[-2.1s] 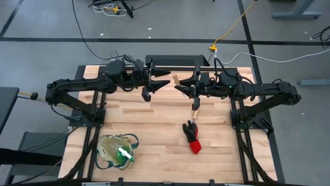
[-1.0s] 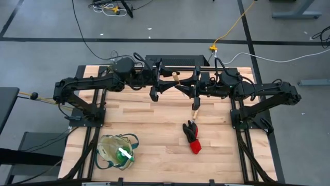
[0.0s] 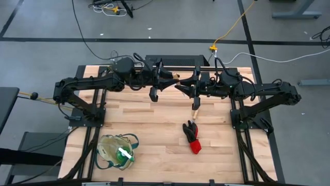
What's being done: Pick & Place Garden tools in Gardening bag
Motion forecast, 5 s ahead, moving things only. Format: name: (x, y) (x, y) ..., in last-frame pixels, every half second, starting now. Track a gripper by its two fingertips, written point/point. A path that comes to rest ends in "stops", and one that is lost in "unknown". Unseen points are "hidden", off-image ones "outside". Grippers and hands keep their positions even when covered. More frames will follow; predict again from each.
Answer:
small wooden-handled trowel: (179, 84) (179, 84) (179, 84) (175, 84) (166, 83) (155, 82) (140, 82) (129, 86) (126, 97) (122, 110) (114, 123)
robot's left gripper: (179, 76)/(178, 80) (179, 77)/(178, 80) (179, 77)/(178, 80) (177, 77)/(176, 81) (167, 76)/(167, 79) (155, 75)/(154, 78) (141, 75)/(140, 79) (131, 80)/(131, 83) (129, 87)/(128, 90) (123, 106)/(121, 110) (116, 119)/(113, 123)
robot's right gripper: (175, 86)/(175, 82) (175, 86)/(175, 82) (175, 87)/(176, 80) (180, 86)/(181, 78) (187, 83)/(187, 79) (186, 82)/(186, 82) (189, 84)/(189, 84) (204, 79)/(204, 79) (206, 77)/(206, 77) (203, 78)/(203, 78) (202, 79)/(202, 79)

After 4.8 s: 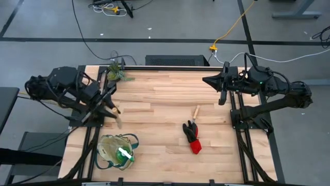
small wooden-handled trowel: (118, 118) (109, 131) (108, 134) (107, 137) (107, 139) (108, 142) (110, 143) (111, 145) (113, 146) hidden hidden
robot's left gripper: (120, 113)/(117, 117) (111, 127)/(107, 130) (108, 131)/(105, 134) (107, 134)/(104, 137) (112, 138)/(109, 141) (111, 142)/(108, 145) (109, 146)/(106, 148) (114, 147)/(112, 150) (117, 146)/(115, 149) stops
robot's right gripper: (202, 79)/(202, 79) (202, 79)/(202, 79) (201, 81)/(201, 81) (197, 82)/(197, 82) (197, 82)/(197, 82) (197, 85)/(197, 85) (196, 85)/(196, 85) (192, 87)/(192, 87) stops

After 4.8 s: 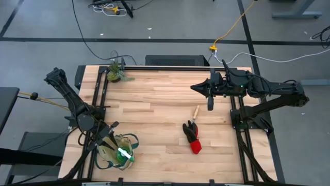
robot's left gripper: (117, 147)/(114, 150) (117, 145)/(114, 148) (124, 130)/(122, 134) (131, 115)/(130, 118) (134, 104)/(134, 108) (134, 102)/(134, 102) (135, 97)/(135, 97) (137, 87)/(137, 87) stops
robot's right gripper: (191, 87)/(191, 87) (191, 87)/(191, 87) (190, 90)/(190, 90) (190, 92)/(190, 92) (191, 92)/(191, 92) (199, 91)/(199, 91) (203, 90)/(203, 90) (203, 92)/(203, 92) (204, 93)/(204, 93) (200, 88)/(200, 88) (196, 87)/(196, 87)

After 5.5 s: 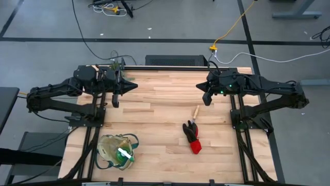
robot's right gripper: (196, 86)/(196, 86) (196, 88)/(196, 88) (196, 87)/(196, 87) (197, 84)/(197, 84) (201, 88)/(201, 88) (196, 94)/(196, 94) (197, 98)/(198, 98) (196, 102)/(200, 102) (195, 104)/(202, 105) stops

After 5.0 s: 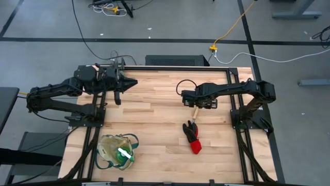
small wooden-handled rake: (195, 116) (195, 116) (195, 116) (195, 116) (195, 116) (196, 116) (196, 116) (196, 115) (195, 113) (195, 106) (196, 100)
black and red glove: (192, 137) (192, 137) (192, 137) (192, 137) (192, 137) (192, 137) (193, 137) (193, 137) (193, 135) (193, 128) (195, 123)
robot's right gripper: (194, 105)/(203, 106) (194, 111)/(203, 112) (195, 110)/(203, 113) (194, 108)/(202, 111) (195, 109)/(202, 111) (196, 110)/(201, 111) (197, 110)/(200, 111) (197, 110)/(199, 110) (196, 107)/(198, 108) (197, 99)/(198, 99) (197, 92)/(199, 92)

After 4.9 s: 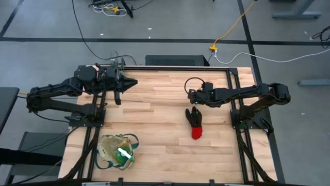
small wooden-handled rake: (196, 100) (195, 100) (190, 102) (186, 105) (182, 106) (180, 103) (180, 98) (181, 94) stops
black and red glove: (194, 122) (196, 123) (197, 121) (200, 119) (203, 117) stops
robot's left gripper: (137, 81)/(138, 82) (137, 81)/(138, 82) (137, 81)/(138, 82) (137, 81)/(138, 82) (137, 81)/(138, 82) (137, 81)/(138, 82) (137, 80)/(137, 82) (137, 78)/(137, 80) (139, 79)/(139, 80) (147, 75)/(147, 82) (157, 77)/(156, 86)
robot's right gripper: (197, 93)/(199, 93) (195, 92)/(197, 92) (188, 95)/(189, 94) (182, 98)/(183, 97) (180, 100)/(181, 98) (178, 97)/(179, 96) (180, 91)/(181, 89) (181, 86)/(182, 84) (181, 85)/(181, 83) stops

